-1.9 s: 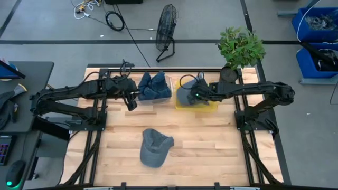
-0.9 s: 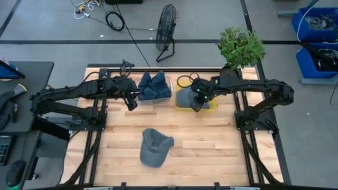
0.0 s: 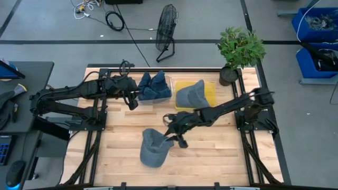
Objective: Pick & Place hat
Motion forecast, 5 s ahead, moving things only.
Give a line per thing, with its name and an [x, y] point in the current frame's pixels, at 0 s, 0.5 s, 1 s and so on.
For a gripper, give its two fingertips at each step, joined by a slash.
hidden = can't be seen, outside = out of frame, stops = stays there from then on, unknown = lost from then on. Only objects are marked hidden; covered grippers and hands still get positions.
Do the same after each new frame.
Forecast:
gray baseball cap: [155, 147] [155, 147] [158, 146] [167, 136] [203, 94] [202, 92] [200, 93] [200, 96] [202, 98] [201, 101] [200, 101]
coiled black cable: [115, 21] [115, 21] [115, 21] [115, 21] [115, 21] [115, 21] [115, 21] [100, 21] hidden [81, 18] [106, 25]
robot's right gripper: [166, 141]/[164, 136] [162, 145]/[161, 140] [167, 145]/[166, 143] [169, 141]/[169, 141] [206, 91]/[206, 91] [195, 99]/[195, 99] [195, 103]/[196, 102] [198, 94]/[200, 90] [198, 90]/[198, 90] [195, 99]/[195, 99] [192, 88]/[192, 88]

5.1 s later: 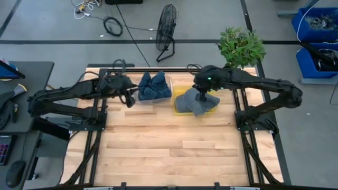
coiled black cable: [112, 26] [124, 21] stops
robot's left gripper: [138, 86]/[139, 89] [120, 84]/[121, 87] [123, 91]/[124, 94] [129, 95]/[130, 98] stops
robot's right gripper: [193, 87]/[193, 86] [202, 87]/[202, 87] [206, 92]/[206, 92] [209, 94]/[209, 94] [208, 96]/[208, 96] [208, 98]/[208, 98] [208, 94]/[209, 94] [209, 109]/[209, 108] [208, 105]/[208, 104] [211, 103]/[211, 102] [211, 103]/[211, 102]

